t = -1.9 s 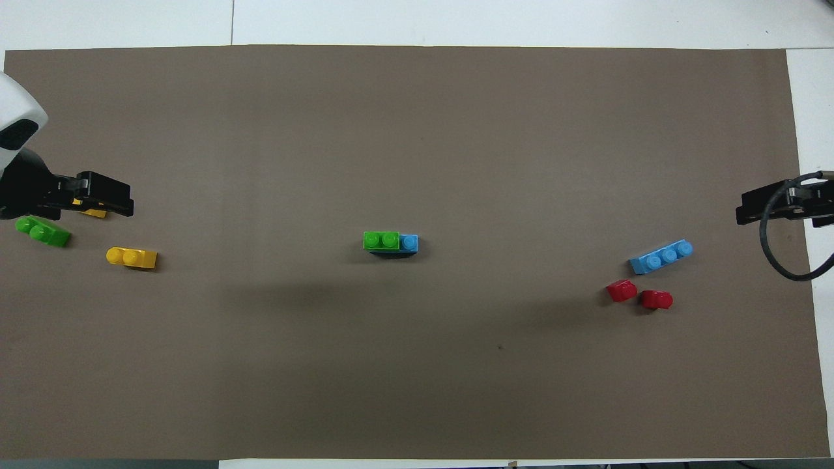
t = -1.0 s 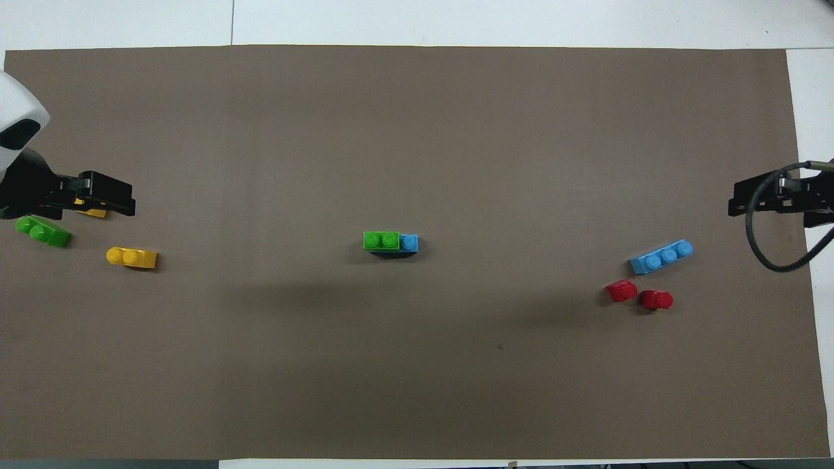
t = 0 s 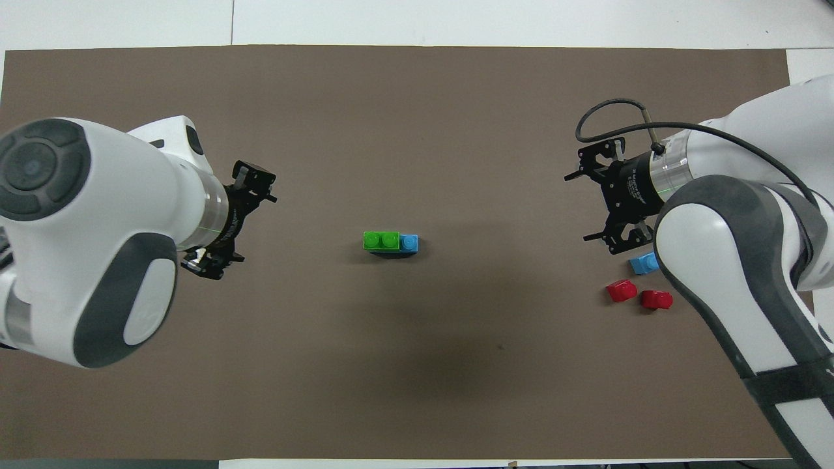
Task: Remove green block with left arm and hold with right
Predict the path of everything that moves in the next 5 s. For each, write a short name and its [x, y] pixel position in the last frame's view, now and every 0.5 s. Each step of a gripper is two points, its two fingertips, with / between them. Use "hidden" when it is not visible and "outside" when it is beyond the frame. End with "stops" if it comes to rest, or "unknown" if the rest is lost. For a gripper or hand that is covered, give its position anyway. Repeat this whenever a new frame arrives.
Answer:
green block: [382, 241] [382, 241] [382, 241] [382, 241] [382, 241] [383, 242] [383, 246] [385, 246] [380, 240] [346, 226] [263, 204]
long blue block: [392, 245] [392, 245] [392, 245] [392, 245] [392, 245] [392, 246] [392, 248] [393, 248] [395, 246] [407, 240] [472, 211]
robot's left gripper: [265, 198]/[235, 252] [333, 208]/[328, 263] [355, 212]/[362, 262] [363, 215]/[371, 262] [363, 216]/[371, 263] [363, 216]/[372, 262] [364, 216]/[372, 263] [370, 229]/[373, 255] [374, 234]/[376, 252] [338, 218]/[339, 238] [247, 187]/[243, 207]
robot's right gripper: [589, 234]/[570, 180] [516, 243]/[508, 190] [473, 255]/[469, 206] [440, 258]/[439, 212] [422, 268]/[421, 223] [412, 270]/[412, 230] [409, 257]/[408, 240] [410, 256]/[410, 239] [411, 253]/[411, 237] [412, 253]/[412, 237] [497, 216]/[497, 198]

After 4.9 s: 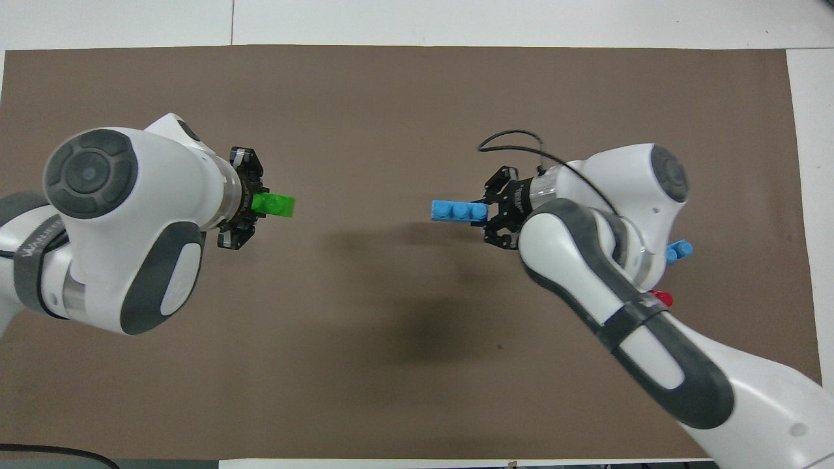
green block: [272, 205] [201, 197] [153, 193] [148, 192] [153, 189] stops
long blue block: [460, 211] [549, 212] [605, 215] [610, 219] stops
robot's left gripper: [259, 190]/[256, 211] [174, 178]/[169, 198] [147, 177]/[140, 195] [146, 178]/[140, 194] [148, 175]/[142, 190] [152, 165]/[138, 193] [142, 137]/[120, 180] [132, 141]/[91, 180] [106, 193]/[40, 212] [99, 224]/[27, 234] [101, 226]/[29, 234]
robot's right gripper: [476, 223]/[476, 205] [609, 212]/[608, 194] [612, 225]/[609, 207] [622, 226]/[619, 210] [621, 228]/[618, 210] [627, 239]/[619, 198] [691, 239]/[664, 192] [780, 246]/[721, 213] [791, 220]/[719, 214] stops

